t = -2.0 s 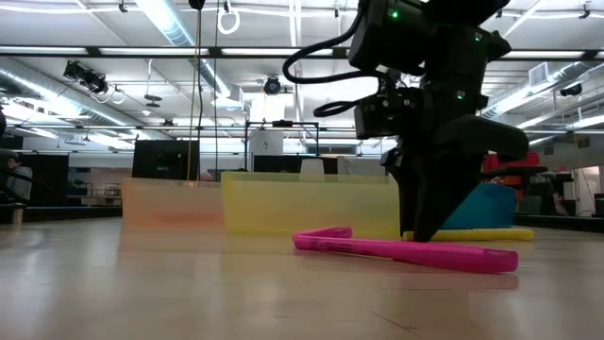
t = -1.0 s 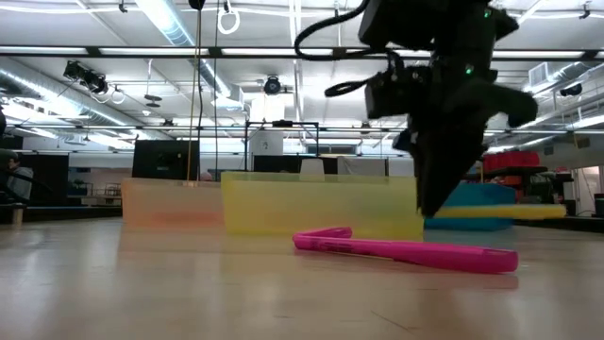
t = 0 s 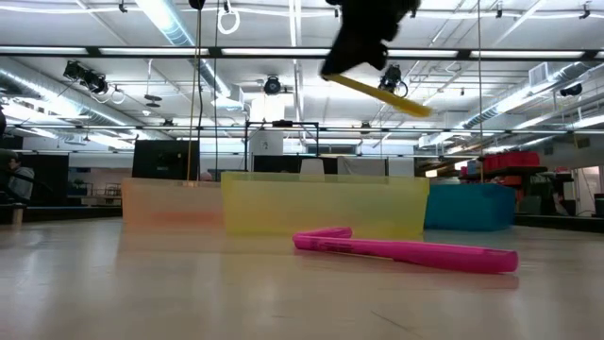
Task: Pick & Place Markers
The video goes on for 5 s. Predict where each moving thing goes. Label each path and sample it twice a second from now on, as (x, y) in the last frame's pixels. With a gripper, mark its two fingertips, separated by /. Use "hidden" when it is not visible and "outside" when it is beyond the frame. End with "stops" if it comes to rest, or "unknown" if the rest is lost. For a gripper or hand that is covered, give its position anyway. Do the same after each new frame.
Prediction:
yellow marker: (377, 94) (317, 110) (326, 167) hidden hidden hidden hidden hidden hidden hidden hidden
robot's right gripper: (326, 77)/(326, 78) (286, 89)/(287, 90) (286, 155)/(287, 156) (289, 192)/(290, 192) (287, 196)/(288, 197) (287, 204)/(289, 204) (285, 191)/(295, 196) (303, 110)/(310, 119) (309, 65)/(316, 83) (364, 14)/(368, 46) (365, 41)/(367, 69)

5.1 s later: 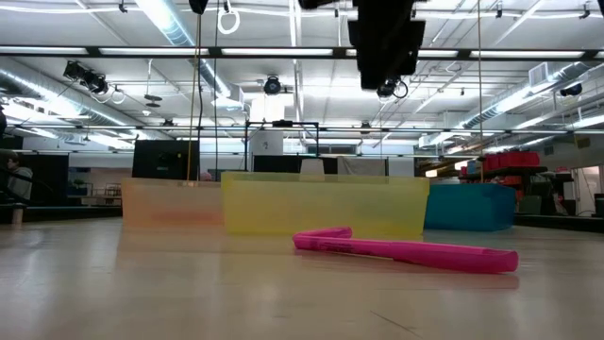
pink highlighter: (408, 252) (408, 252) (408, 252) (402, 250) (392, 246) (423, 154) (454, 62) (385, 95) (336, 128) (331, 153) hidden
robot's right gripper: (370, 63)/(372, 88) (365, 174)/(371, 188) (368, 250)/(373, 250) (369, 260)/(370, 258) (374, 253)/(373, 253) (427, 121)/(427, 123) (444, 50)/(444, 53) (367, 101)/(369, 102) (324, 128)/(325, 129) (319, 162)/(321, 163) (305, 196)/(305, 196)

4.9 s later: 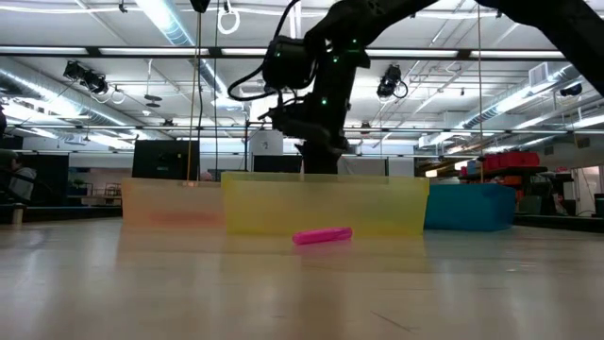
robot's right gripper: (309, 192)/(310, 192) (310, 213)/(310, 213) (314, 210)/(317, 206) (318, 167)/(321, 166) (310, 129)/(310, 131) (301, 141)/(300, 142) (261, 105)/(250, 109) (334, 203)/(308, 198) (326, 224)/(300, 217) (332, 245)/(305, 237) (328, 246)/(312, 242)

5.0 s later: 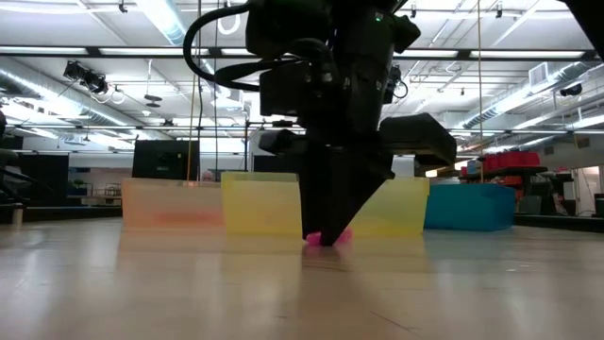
pink highlighter: (328, 236) (335, 236) (354, 154) (354, 148) (353, 143) (366, 145) (380, 146) (383, 144) (394, 143) hidden hidden
robot's right gripper: (328, 246)/(312, 242) (326, 244)/(322, 243) (341, 158)/(337, 159) (312, 93)/(310, 95) (337, 129)/(337, 129) (351, 151)/(353, 151) (372, 153)/(373, 153) (362, 145)/(364, 145) (418, 156)/(420, 156) (419, 185)/(420, 185) (412, 210)/(414, 210)

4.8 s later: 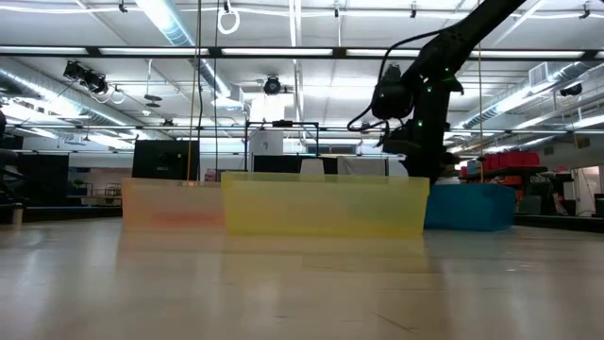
robot's left gripper: outside outside outside outside outside outside outside outside outside (157, 52)/(156, 52) (150, 104)/(150, 104)
robot's right gripper: (417, 201)/(419, 202) (411, 218)/(413, 217) (412, 218)/(419, 218) (413, 189)/(418, 189) (401, 137)/(401, 137) (383, 125)/(383, 125) (381, 123)/(381, 123) (384, 121)/(384, 121) (383, 117)/(383, 117) (391, 111)/(391, 111) (401, 99)/(401, 99)

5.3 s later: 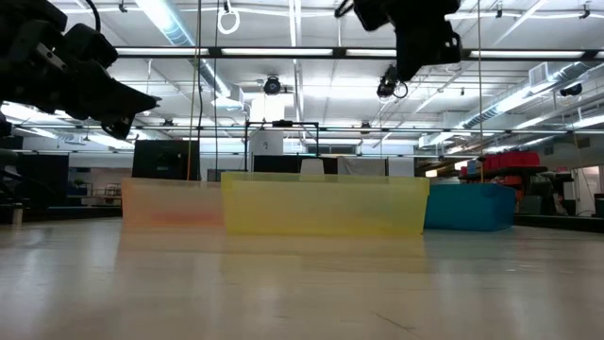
robot's right gripper: (406, 81)/(406, 81) (420, 51)/(420, 51) (430, 39)/(430, 39) (459, 58)/(459, 58) (480, 64)/(480, 64) (476, 51)/(476, 51) (478, 85)/(478, 85) stops

